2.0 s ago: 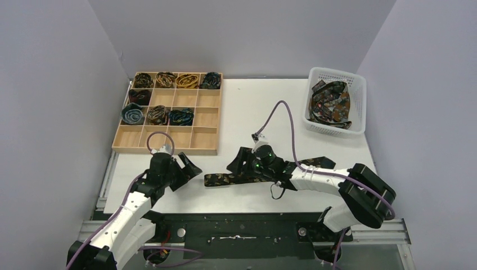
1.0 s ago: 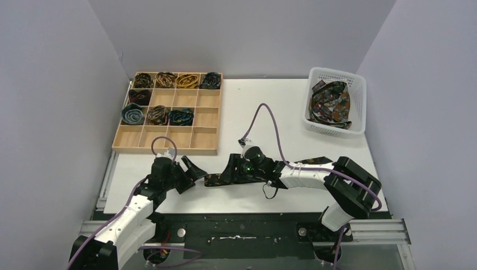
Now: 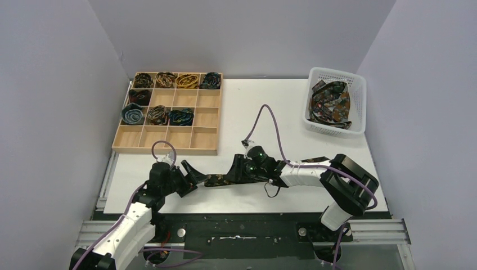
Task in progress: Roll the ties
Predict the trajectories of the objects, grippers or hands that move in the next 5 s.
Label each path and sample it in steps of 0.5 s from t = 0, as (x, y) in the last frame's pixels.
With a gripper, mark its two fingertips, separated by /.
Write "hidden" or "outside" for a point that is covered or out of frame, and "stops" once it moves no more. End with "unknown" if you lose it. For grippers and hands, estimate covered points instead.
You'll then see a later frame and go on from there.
dark floral tie: (271, 172) (271, 172) (271, 172) (271, 172) (271, 172) (271, 172) (271, 172) (269, 172) (264, 169) stops
left gripper: (207, 178)/(197, 188) (209, 178)/(198, 189) (210, 178)/(200, 189) (214, 178)/(204, 186) (217, 177)/(208, 183) (218, 177)/(211, 183) (215, 178)/(212, 182) (212, 176)/(209, 180) (204, 170)/(201, 173) stops
right gripper: (226, 176)/(233, 182) (224, 176)/(233, 182) (226, 177)/(233, 182) (227, 177)/(234, 182) (227, 177)/(234, 182) (227, 176)/(234, 181) (226, 176)/(233, 181) (224, 171)/(233, 177) (223, 165)/(232, 171) (217, 167)/(226, 172) (212, 167)/(221, 172)

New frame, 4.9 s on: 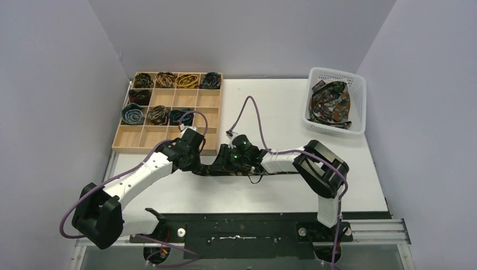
dark floral tie: (262, 168) (262, 168) (262, 167) (263, 166) (265, 166) (265, 166) (265, 166) (263, 168) (260, 172) (257, 175) (256, 175)
left gripper: (201, 169)/(198, 172) (203, 168)/(199, 172) (214, 165)/(210, 168) (232, 164)/(228, 166) (241, 162)/(237, 165) (222, 155)/(211, 159) (199, 166)/(184, 174) (200, 167)/(186, 175) (200, 169)/(186, 179) (200, 169)/(186, 180) (198, 165)/(184, 176)
right gripper: (211, 167)/(220, 172) (222, 165)/(230, 171) (250, 152)/(259, 163) (274, 148)/(282, 160) (272, 151)/(282, 163) (249, 151)/(260, 159) (223, 160)/(232, 175) (218, 166)/(230, 181) (214, 176)/(228, 189) (216, 182)/(231, 194) (231, 179)/(244, 192)

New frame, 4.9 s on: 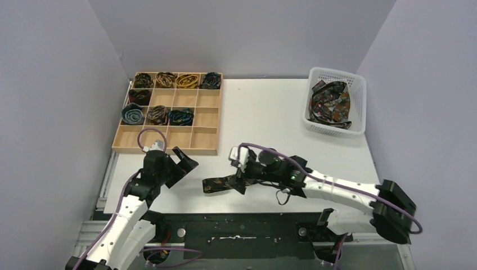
left gripper: (198, 164)/(184, 175) (199, 167)/(185, 179) (205, 176)/(191, 188) (208, 179)/(196, 190) (210, 182)/(200, 192) (211, 183)/(201, 192) (212, 182)/(201, 192) (214, 180)/(201, 191) (215, 180)/(202, 190) (212, 181)/(204, 188) (209, 179)/(205, 185)
right gripper: (230, 180)/(244, 194) (234, 171)/(246, 182) (226, 173)/(238, 180) (227, 177)/(237, 183) (227, 180)/(237, 185) (226, 179)/(236, 184) (227, 177)/(237, 182) (227, 177)/(237, 182) (227, 177)/(237, 183) (227, 178)/(237, 183) (227, 174)/(237, 179)

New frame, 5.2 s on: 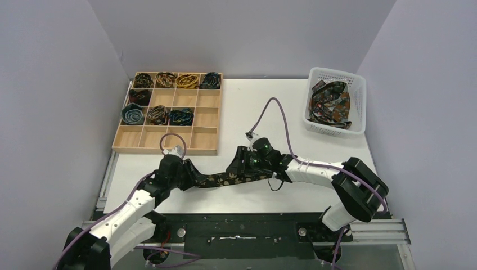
left gripper: (207, 178)/(203, 183) (202, 172)/(199, 177) (204, 171)/(200, 175) (220, 170)/(216, 174) (231, 170)/(227, 173) (235, 168)/(231, 172) (218, 168)/(208, 174) (200, 166)/(186, 176) (202, 167)/(186, 178) (204, 169)/(188, 181) (208, 172)/(193, 183)
right gripper: (227, 170)/(238, 175) (238, 167)/(246, 174) (241, 168)/(248, 174) (248, 161)/(257, 169) (258, 157)/(266, 166) (255, 159)/(264, 166) (238, 161)/(248, 174) (220, 168)/(233, 183) (216, 171)/(232, 184) (218, 174)/(234, 187) (224, 182)/(241, 196)

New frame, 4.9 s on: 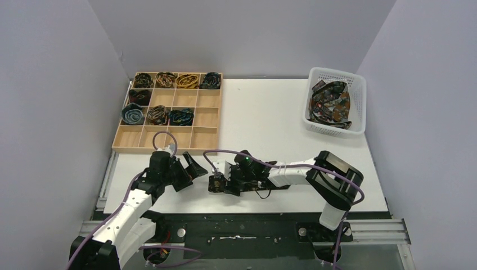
left gripper: (207, 172)/(192, 183) (209, 171)/(194, 183) (207, 169)/(193, 180) (209, 175)/(197, 186) (211, 178)/(200, 188) (214, 180)/(204, 190) (219, 181)/(208, 190) (221, 181)/(210, 189) (224, 181)/(213, 189) (222, 182)/(216, 188) (217, 177)/(213, 182)
right gripper: (222, 182)/(239, 195) (231, 182)/(245, 197) (240, 177)/(250, 188) (232, 180)/(243, 188) (231, 180)/(242, 188) (232, 180)/(243, 187) (234, 180)/(244, 187) (236, 181)/(246, 187) (237, 181)/(247, 187) (237, 181)/(247, 187) (236, 175)/(247, 181)

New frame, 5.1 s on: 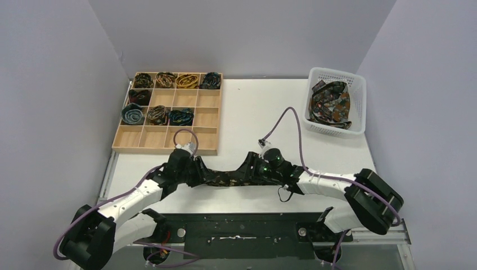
dark floral tie: (247, 178) (243, 173) (243, 171) (245, 169) (249, 168) (253, 166) stops
left gripper: (216, 175)/(212, 180) (213, 173)/(209, 178) (223, 171)/(219, 175) (241, 170)/(237, 173) (252, 169)/(246, 172) (252, 165)/(244, 170) (216, 159)/(202, 165) (206, 163)/(192, 171) stops
right gripper: (236, 173)/(247, 180) (246, 167)/(256, 175) (258, 164)/(267, 173) (270, 164)/(279, 172) (273, 163)/(282, 171) (269, 162)/(277, 171) (252, 154)/(259, 169) (242, 161)/(255, 177) (240, 161)/(253, 176) (233, 164)/(248, 178) (233, 166)/(249, 180)

